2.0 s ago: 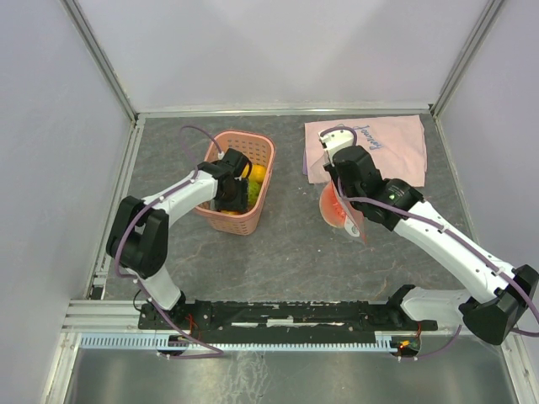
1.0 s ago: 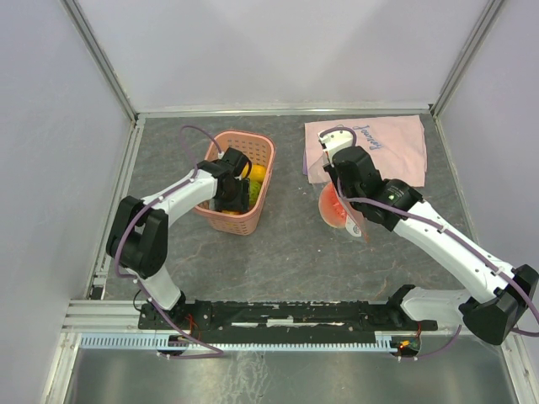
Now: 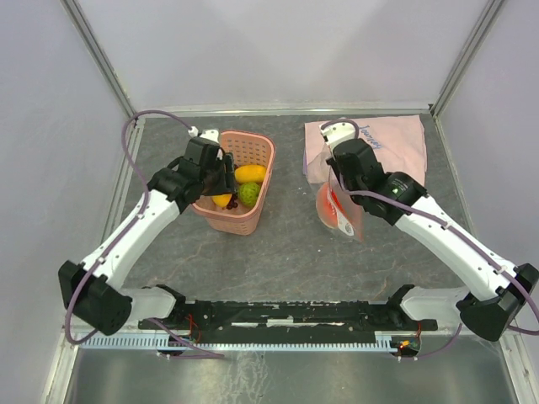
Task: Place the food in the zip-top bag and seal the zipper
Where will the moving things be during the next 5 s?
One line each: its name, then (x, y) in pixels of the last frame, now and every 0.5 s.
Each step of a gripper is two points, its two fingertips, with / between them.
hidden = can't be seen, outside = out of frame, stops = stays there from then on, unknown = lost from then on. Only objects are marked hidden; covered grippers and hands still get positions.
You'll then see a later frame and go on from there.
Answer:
clear zip-top bag: (338, 200) (337, 196) (331, 199) (326, 196) (325, 195) stops
red watermelon slice: (331, 205) (334, 203) (335, 207) (329, 206) (324, 205) (320, 203) stops
orange mango: (221, 192) (234, 177) (254, 168) (274, 171) (289, 174) (295, 174) (298, 170) (301, 169) (304, 171) (303, 173) (295, 177)
robot's left gripper: (216, 186)/(236, 184) (230, 167)/(247, 166) (247, 168)/(264, 167) (279, 173)/(294, 173) (289, 171)/(303, 169) (294, 173)/(308, 171) (300, 169)/(312, 167) (304, 164)/(314, 162) (307, 168)/(319, 164) (303, 172)/(315, 168) (290, 181)/(305, 177)
robot's right gripper: (348, 166)/(348, 166) (362, 158)/(362, 158) (328, 175)/(328, 175) (320, 170)/(320, 170) (329, 168)/(329, 168) (343, 158)/(343, 158) (337, 161)/(337, 161) (329, 165)/(329, 165) stops

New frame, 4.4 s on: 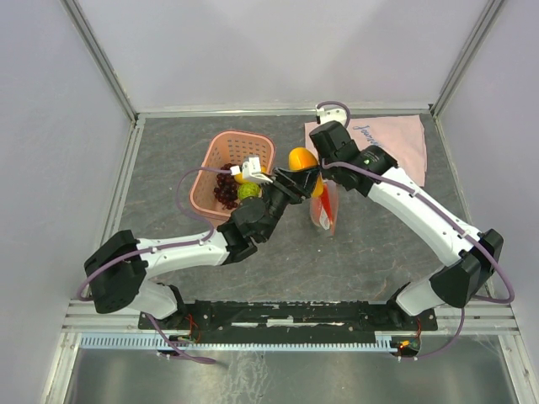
clear zip-top bag: (323, 194) (323, 192) (322, 190) (321, 189) (319, 188) (318, 189) (316, 191) (315, 188) (317, 186) stops
orange mango: (306, 172) (298, 175) (290, 179) (288, 179) (288, 179) (290, 172) (291, 165) (294, 163) (296, 169) (303, 174) (304, 177)
robot's left gripper: (306, 169)/(318, 165) (290, 183)/(304, 179) (289, 179)/(304, 175) (284, 179)/(300, 176) (284, 180)/(300, 177) (285, 171)/(301, 167) (289, 162)/(303, 157) (292, 159)/(306, 153) (290, 172)/(306, 166) (302, 174)/(319, 170) (299, 178)/(317, 175)
robot's right gripper: (332, 165)/(332, 165) (334, 162)/(334, 162) (329, 165)/(329, 165) (328, 170)/(331, 169) (330, 170)/(330, 170) (320, 172)/(320, 172) (315, 174)/(315, 174) (318, 170)/(318, 170) (322, 167)/(322, 167) stops

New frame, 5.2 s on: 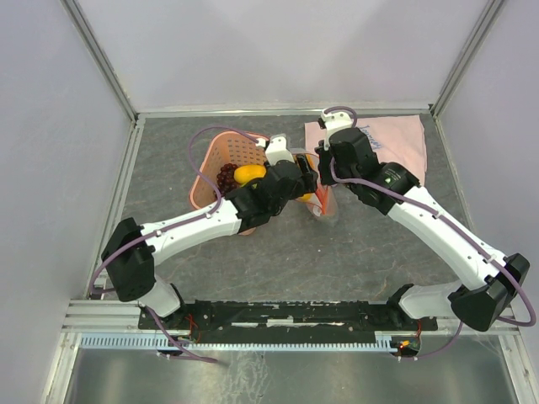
clear zip-top bag: (318, 185) (315, 185) (312, 184) (311, 186) (311, 185) (319, 186) (331, 188) (332, 190) (329, 190) (334, 191) (337, 192)
red watermelon slice: (323, 201) (320, 203) (316, 204) (312, 206) (302, 207) (312, 207) (333, 206) (333, 208) (325, 211) (336, 211) (342, 209)
orange mango: (305, 179) (309, 186) (314, 192) (314, 191) (308, 188) (318, 189) (337, 193) (337, 195) (332, 196) (338, 197) (346, 197)
robot's left gripper: (297, 177)/(316, 174) (291, 177)/(315, 174) (273, 181)/(296, 178) (272, 181)/(289, 180) (295, 178)/(295, 178) (296, 175)/(296, 175) (297, 177)/(304, 177) (260, 164)/(276, 162) (221, 176)/(242, 172) (231, 186)/(251, 182) (237, 191)/(256, 187)
robot's right gripper: (320, 166)/(320, 166) (321, 166)/(321, 166) (324, 167)/(324, 167) (326, 168)/(326, 168) (333, 168)/(333, 168) (352, 162)/(352, 162) (352, 165)/(352, 165) (351, 167)/(351, 167) stops

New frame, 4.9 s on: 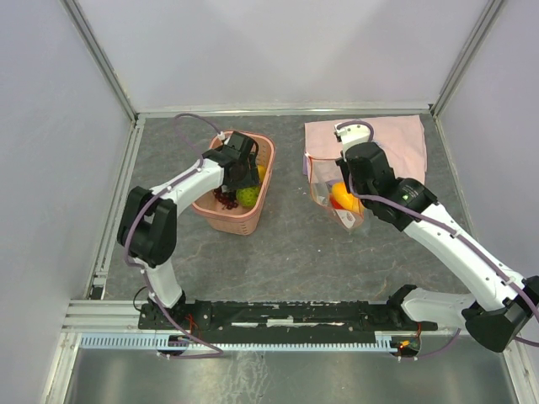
clear zip-top bag: (337, 192) (336, 192) (334, 192) (334, 192) (333, 192) (332, 192) (332, 192) (333, 192) (331, 195) (329, 197) (326, 198)
red watermelon slice: (343, 209) (342, 209) (337, 211) (337, 211) (334, 212) (333, 212) (333, 212) (335, 211) (332, 212) (329, 213) (327, 211)
orange mango: (346, 197) (344, 198) (340, 198) (339, 198) (337, 198) (336, 199) (337, 199) (339, 199) (335, 201) stops
bumpy green fruit: (247, 196) (245, 201) (241, 205) (238, 206) (237, 206) (236, 204) (235, 200) (249, 190) (291, 180) (313, 183) (316, 189)
robot's left gripper: (236, 189)/(255, 185) (237, 198)/(258, 194) (232, 197)/(255, 192) (225, 209)/(249, 205) (226, 215)/(249, 211) (227, 216)/(248, 212) (223, 202)/(245, 198) (235, 182)/(257, 178) (285, 169)/(306, 172) (309, 173)/(329, 181) (303, 177)/(325, 185)
robot's right gripper: (352, 169)/(352, 169) (352, 170)/(352, 170) (352, 170)/(352, 170) (351, 170)/(351, 170) (351, 170)/(351, 170) (351, 170)/(351, 170) (351, 169)/(351, 169) (349, 171)/(349, 171) (346, 172)/(346, 172) (342, 174)/(342, 174) (338, 176)/(338, 176)

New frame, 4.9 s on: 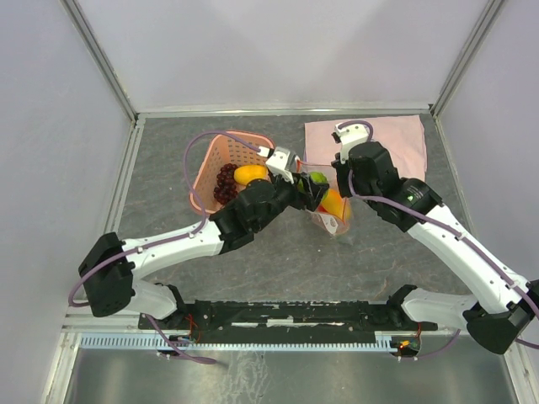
clear zip-top bag: (327, 198) (325, 197) (323, 197) (327, 201) (324, 197) (320, 197) (315, 201) (314, 203) (317, 202) (323, 199) (342, 204)
red watermelon slice: (328, 211) (325, 211) (323, 210) (324, 215) (314, 215) (305, 213) (299, 212) (297, 211) (302, 209) (312, 203) (334, 205)
orange mango: (334, 203) (331, 200) (328, 196) (326, 203) (319, 195) (313, 193) (311, 196) (311, 198) (313, 197) (323, 192) (343, 195)
bumpy green fruit: (314, 185) (321, 200) (328, 214) (331, 220) (323, 213) (316, 214) (313, 218) (311, 220) (312, 220) (319, 215) (339, 218)
robot's left gripper: (306, 176)/(327, 184) (298, 178)/(323, 185) (287, 182)/(313, 188) (285, 192)/(304, 195) (306, 189)/(306, 189) (306, 186)/(306, 186) (306, 181)/(306, 181) (306, 180)/(306, 180) (309, 182)/(309, 182) (308, 175)/(308, 175) (311, 173)/(323, 177)
robot's right gripper: (339, 175)/(339, 175) (337, 176)/(337, 176) (337, 176)/(337, 176) (337, 178)/(337, 178) (351, 174)/(351, 174) (345, 178)/(361, 173) (342, 215)/(360, 207) (331, 212)/(350, 205) (318, 177)/(331, 170) (339, 162)/(339, 162) (354, 167)/(354, 167)

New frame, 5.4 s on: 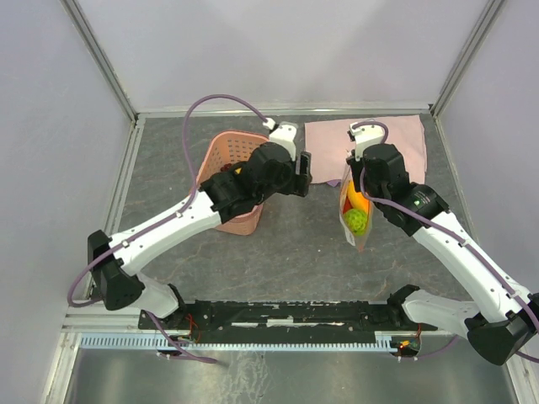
yellow mango: (250, 174) (250, 174) (251, 174) (252, 174) (253, 174) (253, 174) (253, 174) (253, 177) (252, 178) (250, 182) (247, 186)
robot's left gripper: (286, 171)/(310, 177) (222, 173)/(248, 170) (227, 163)/(251, 169) (237, 164)/(255, 177) (242, 169)/(259, 181) (246, 172)/(261, 182) (247, 164)/(264, 175) (248, 171)/(264, 181) (252, 171)/(267, 181) (253, 171)/(266, 179) (241, 180)/(257, 183)

